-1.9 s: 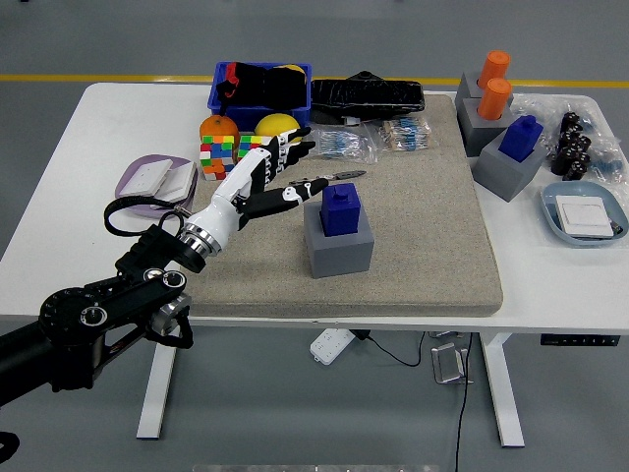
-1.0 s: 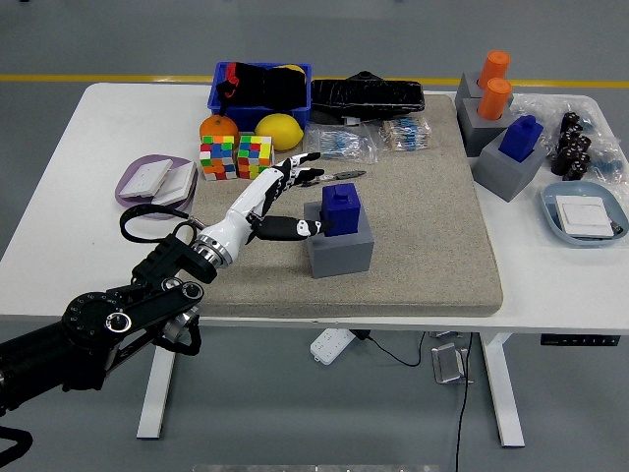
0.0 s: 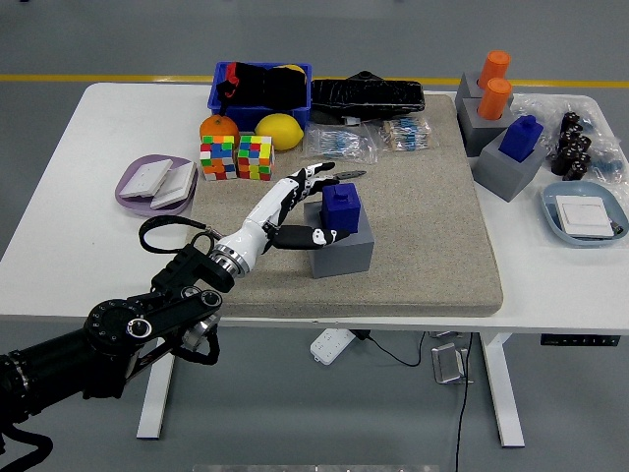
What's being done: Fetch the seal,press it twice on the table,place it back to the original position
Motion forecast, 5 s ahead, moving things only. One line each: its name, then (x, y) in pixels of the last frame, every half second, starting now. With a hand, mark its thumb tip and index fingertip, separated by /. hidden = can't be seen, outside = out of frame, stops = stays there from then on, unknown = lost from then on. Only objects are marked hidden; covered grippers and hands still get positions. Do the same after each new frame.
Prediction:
blue square seal: (340, 210) (340, 210) (340, 210) (342, 211) (340, 211) (337, 206) (332, 193) (300, 171) (246, 173) (234, 198) (229, 212)
black and white robot hand: (348, 234)/(334, 165) (350, 235)/(336, 167) (350, 232)/(334, 166) (350, 227)/(337, 167) (348, 225)/(337, 168) (346, 218)/(335, 166) (340, 204)/(329, 153) (309, 182)/(296, 131) (256, 181)/(238, 136) (245, 206)/(227, 165) (239, 219)/(222, 179)

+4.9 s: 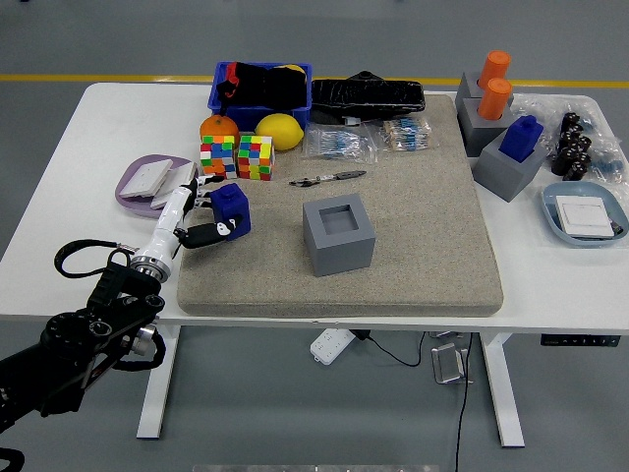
blue square seal: (230, 211) (226, 216) (251, 187) (283, 167) (335, 187) (337, 201) (336, 202) (335, 200) (338, 203) stops
black and white robot hand: (240, 218)/(223, 178) (236, 223)/(218, 185) (259, 195)/(243, 153) (291, 177)/(278, 130) (341, 200)/(338, 148) (344, 212)/(341, 163) (343, 214)/(339, 165) (342, 211)/(337, 162) (345, 214)/(339, 165) stops

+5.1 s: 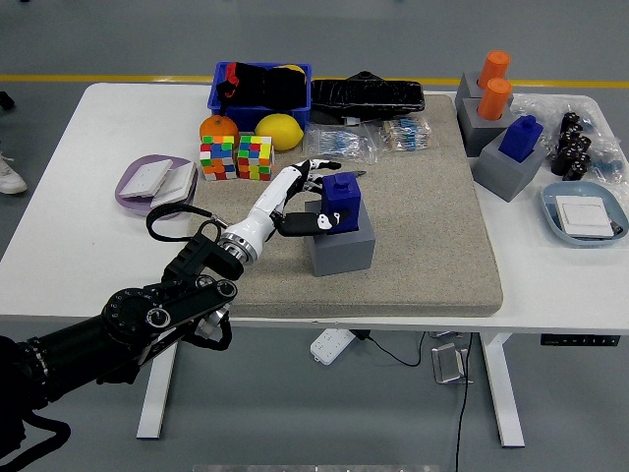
black and white robot hand: (350, 212)/(340, 165) (348, 216)/(339, 168) (347, 222)/(339, 176) (351, 236)/(342, 176) (356, 224)/(336, 164) (331, 185)/(306, 137) (236, 136)/(204, 97) (151, 108)/(110, 75) (107, 98)/(60, 66) (98, 91)/(48, 57) (97, 90)/(47, 55)

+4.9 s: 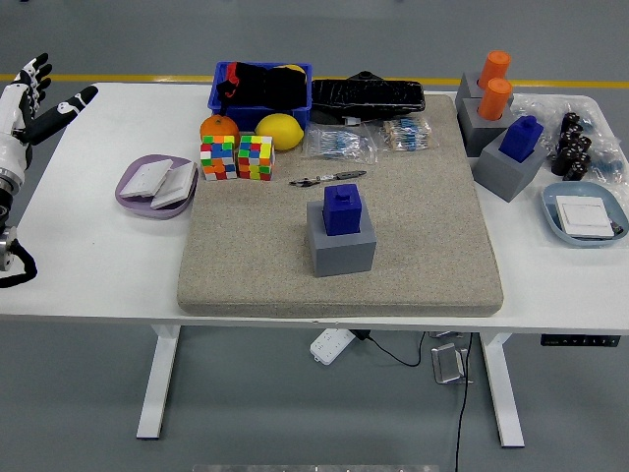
black and white robot hand: (96, 89)/(47, 55) (98, 90)/(48, 56) (101, 93)/(51, 58) (102, 93)/(52, 59) (104, 92)/(53, 57) (106, 91)/(54, 54) stops

